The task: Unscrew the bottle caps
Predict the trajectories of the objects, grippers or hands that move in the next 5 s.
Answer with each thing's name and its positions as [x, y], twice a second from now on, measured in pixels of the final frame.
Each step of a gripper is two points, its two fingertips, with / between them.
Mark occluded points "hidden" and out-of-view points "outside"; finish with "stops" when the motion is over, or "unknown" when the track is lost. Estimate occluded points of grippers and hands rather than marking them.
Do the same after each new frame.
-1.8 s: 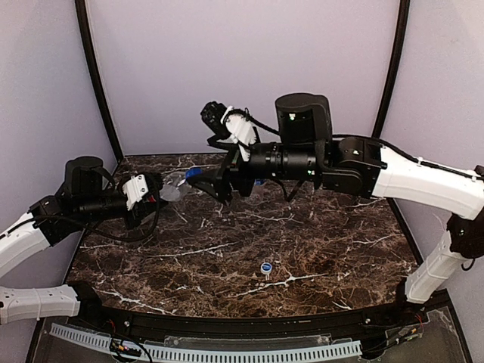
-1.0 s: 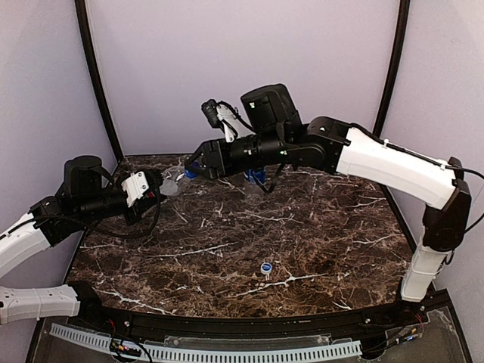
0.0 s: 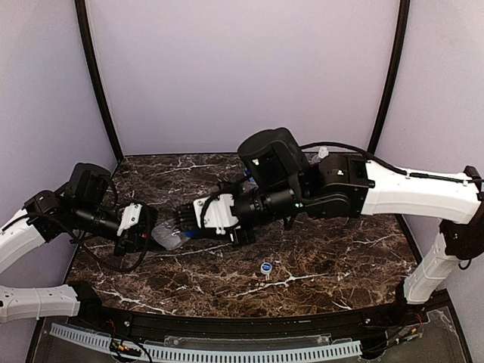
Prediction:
Pepsi-labelled plastic bottle: [157, 237] [157, 237] [158, 219] [157, 201] [157, 197] [157, 202] [155, 243] [156, 246] [159, 230] [142, 189] [143, 189]
blue bottle cap: [191, 231] [192, 230] [194, 204] [192, 184] [192, 180] [194, 184] [189, 239] [193, 243] [234, 176] hidden hidden
robot's left gripper: [165, 236]/[164, 246] [164, 240]/[162, 249] [167, 220]/[167, 228] [164, 198]/[167, 206] [164, 197]/[166, 205] [165, 198]/[167, 205] [165, 246]/[164, 254] [161, 249]/[160, 257] [161, 230]/[162, 237] [142, 187]/[146, 192] [143, 191]/[147, 196]
robot's right gripper: [192, 237]/[190, 225] [200, 249]/[181, 219] [193, 239]/[191, 181] [175, 153]/[204, 140] [189, 176]/[202, 172] [187, 182]/[194, 179] [193, 250]/[188, 239] [195, 241]/[187, 237] [228, 178]/[229, 164] [220, 243]/[224, 236] [230, 269]/[235, 263]

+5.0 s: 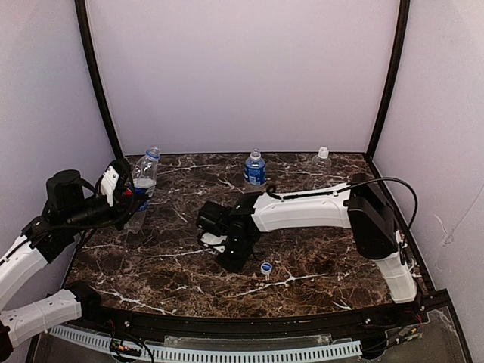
Pepsi-labelled plastic bottle: [143, 189] [144, 190] [150, 200] [150, 203] [152, 203] [232, 184] [296, 165] [290, 172] [288, 174] stops
robot's left gripper: [143, 191]/[147, 196] [145, 191]/[149, 197] [152, 200]/[155, 208] [154, 206]/[156, 214] [152, 200]/[157, 220] [144, 193]/[156, 226] [146, 199]/[158, 230] stops
robot's right gripper: [230, 269]/[235, 263] [224, 281]/[236, 260] [190, 213]/[204, 188] [157, 180]/[164, 167] [157, 175]/[161, 168] [223, 153]/[228, 147] [297, 137]/[304, 134] [288, 145]/[294, 143] [286, 150]/[293, 147] [279, 148]/[301, 140] [322, 114]/[342, 113]

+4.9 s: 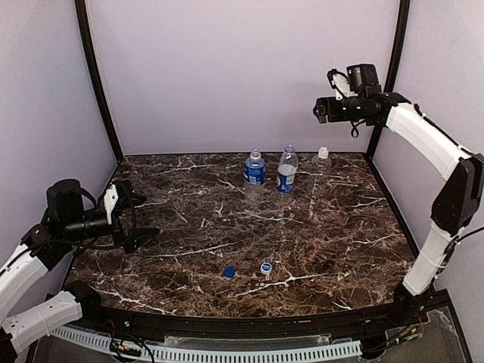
clear bottle with white cap: [321, 172] [321, 172] [326, 171] [325, 120] [216, 148] [158, 199] [150, 205] [145, 194] [140, 177] [140, 173] [148, 202]
robot's left gripper: [146, 199]/[158, 230] [145, 198]/[157, 229] [145, 198]/[157, 230] [146, 198]/[158, 229] [141, 182]/[153, 216] [146, 187]/[154, 223] [150, 199]/[155, 226] [145, 196]/[152, 218] [130, 161]/[141, 181] [133, 164]/[143, 184] [141, 182]/[147, 204]
robot's right gripper: [314, 113]/[337, 111] [316, 147]/[332, 145] [319, 152]/[325, 151] [340, 112]/[348, 111] [213, 90]/[220, 85] [162, 172]/[167, 167] [150, 173]/[155, 168] [155, 175]/[173, 166] [161, 164]/[180, 162] [161, 169]/[168, 169] [166, 189]/[171, 187]

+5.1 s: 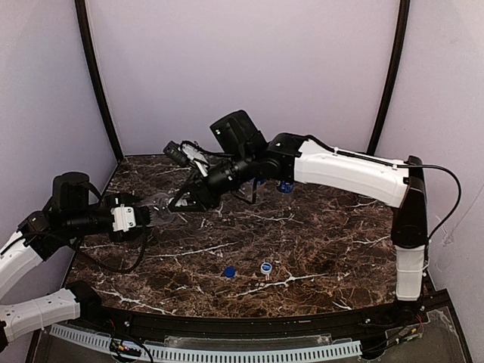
clear bottle with white cap: [151, 212] [154, 234] [148, 196] [145, 186] [145, 185] [146, 187] [152, 207] [155, 238] [156, 236] [156, 215] [155, 199]
robot's left gripper: [149, 202]/[152, 226] [159, 228]/[158, 252] [147, 195]/[156, 216] [138, 180]/[149, 200] [138, 178]/[149, 198] [139, 180]/[150, 200] [149, 193]/[157, 215] [160, 232]/[159, 255] [158, 235]/[158, 257] [156, 213]/[160, 235] [147, 190]/[156, 210]
robot's right gripper: [171, 209]/[174, 203] [168, 228]/[168, 228] [157, 179]/[170, 148] [164, 168]/[183, 168] [163, 172]/[170, 173] [162, 175]/[168, 175] [167, 192]/[172, 188] [178, 238]/[173, 225] [182, 238]/[174, 228] [168, 213]/[170, 159] [170, 175]/[191, 168]

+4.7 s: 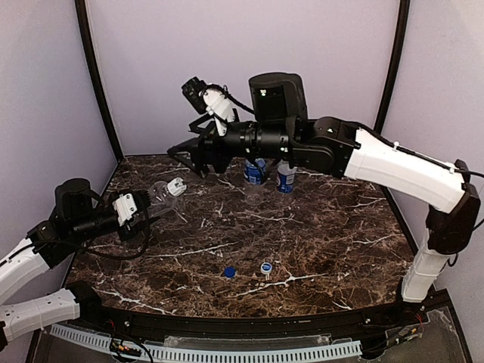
clear bottle with white cap: [156, 201] [154, 198] [153, 197] [154, 210] [156, 239] [157, 246] [157, 233] [156, 204] [156, 205] [158, 224] [159, 238]
robot's left gripper: [151, 197]/[159, 217] [147, 190]/[156, 210] [146, 190]/[156, 209] [152, 206]/[158, 227] [158, 237]/[158, 258] [156, 243]/[156, 263] [159, 236]/[159, 256] [153, 200]/[159, 219] [153, 201]/[160, 219] [156, 212]/[161, 232] [162, 240]/[162, 259]
robot's right gripper: [169, 155]/[190, 130] [169, 190]/[185, 186] [168, 185]/[177, 183] [172, 202]/[177, 197] [179, 241]/[177, 230] [182, 245]/[175, 237] [181, 238]/[165, 202] [168, 185]/[182, 149] [169, 196]/[181, 188] [175, 208]/[179, 201] [189, 242]/[183, 232]

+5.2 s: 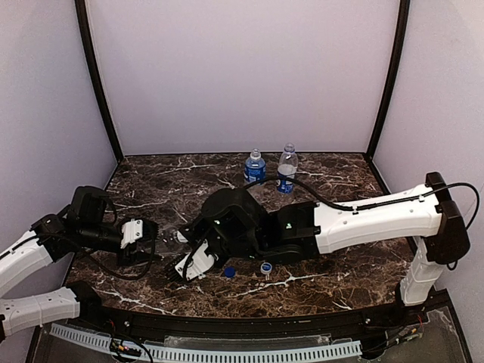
clear bottle with white cap: [159, 241] [158, 238] [159, 234] [161, 219] [159, 214] [158, 213] [158, 214] [157, 222] [155, 249] stops
robot's left gripper: [161, 239]/[161, 258] [159, 235]/[160, 254] [161, 233]/[162, 252] [160, 217]/[164, 236] [158, 211]/[163, 229] [157, 214]/[162, 232] [157, 213]/[162, 232] [156, 215]/[161, 234] [159, 249]/[158, 268] [157, 246]/[157, 265] [157, 245]/[157, 264]
robot's right gripper: [188, 240]/[182, 231] [186, 235]/[180, 227] [183, 235]/[169, 214] [177, 229]/[173, 178] [166, 164]/[192, 148] [170, 199]/[187, 192] [169, 205]/[183, 199] [174, 209]/[179, 205] [183, 254]/[178, 244] [183, 247]/[175, 243] [182, 239]/[161, 228]

